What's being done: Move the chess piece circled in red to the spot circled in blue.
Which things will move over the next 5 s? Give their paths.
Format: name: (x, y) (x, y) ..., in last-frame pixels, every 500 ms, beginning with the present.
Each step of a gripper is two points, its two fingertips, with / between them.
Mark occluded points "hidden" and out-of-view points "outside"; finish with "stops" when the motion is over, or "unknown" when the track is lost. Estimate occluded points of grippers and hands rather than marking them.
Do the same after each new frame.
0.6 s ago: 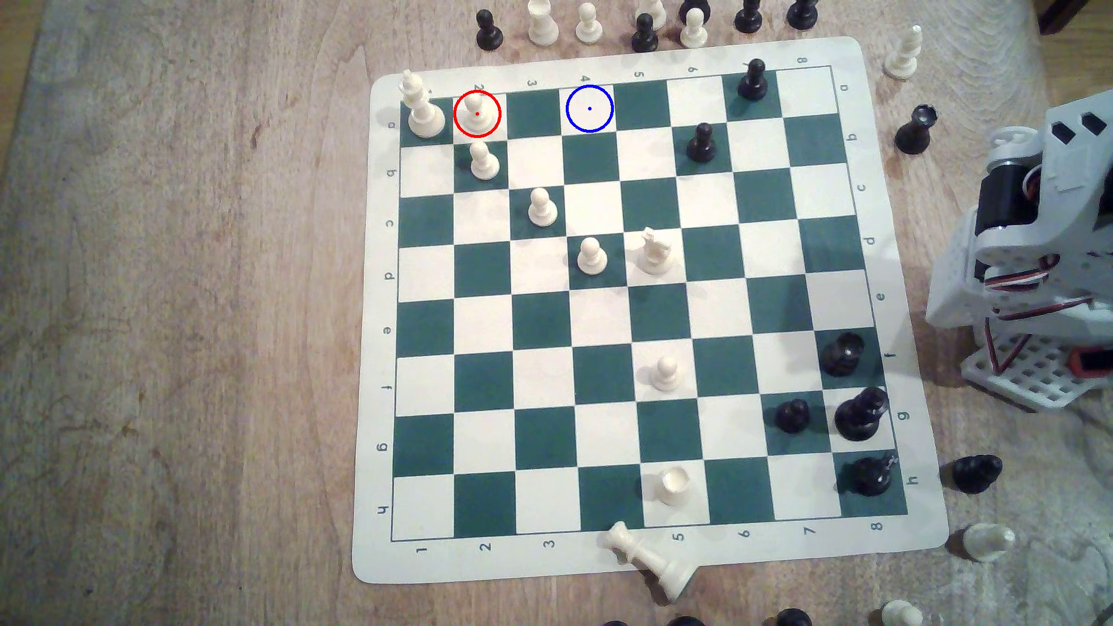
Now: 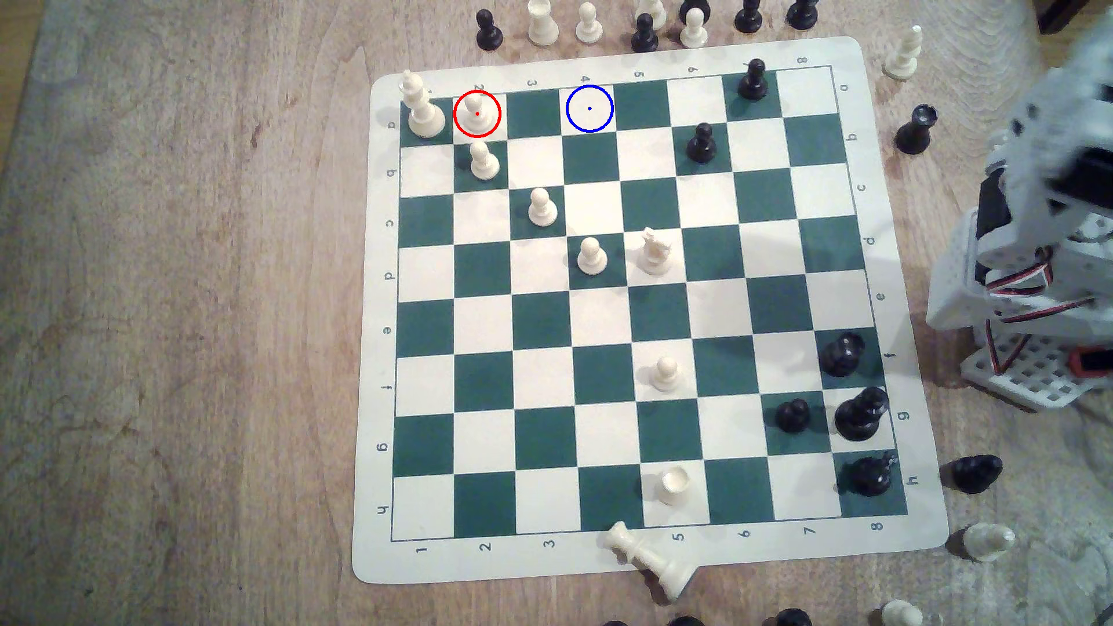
gripper: outside outside (682, 45)/(682, 45) (603, 59)/(603, 59) (524, 65)/(528, 68) (488, 68)/(505, 83) (482, 82)/(499, 97) (479, 100)/(498, 116) (490, 111)/(509, 126) (485, 112)/(504, 127) (480, 108)/(495, 121)

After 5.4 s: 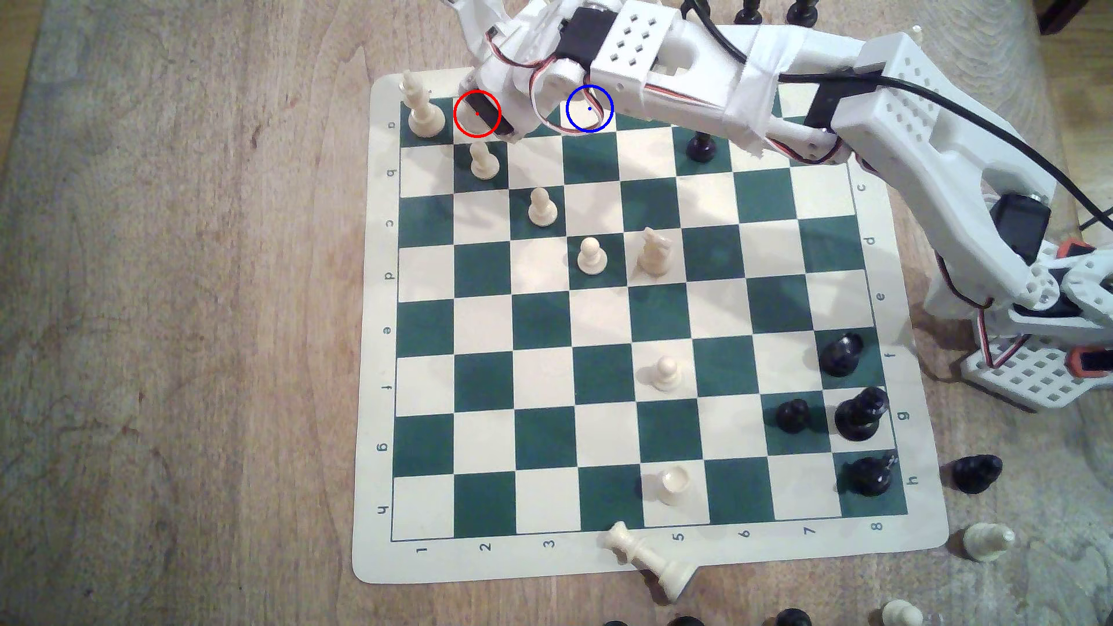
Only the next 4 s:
white pawn: (476, 111) (476, 111) hidden hidden hidden (596, 98) (596, 101) stops
gripper: (477, 117)/(486, 124) (472, 114)/(481, 121) (476, 87)/(484, 94) (518, 97)/(527, 105) (569, 105)/(578, 112) (568, 78)/(576, 86) (571, 87)/(578, 95) (573, 99)/(580, 106) (580, 105)/(601, 125)

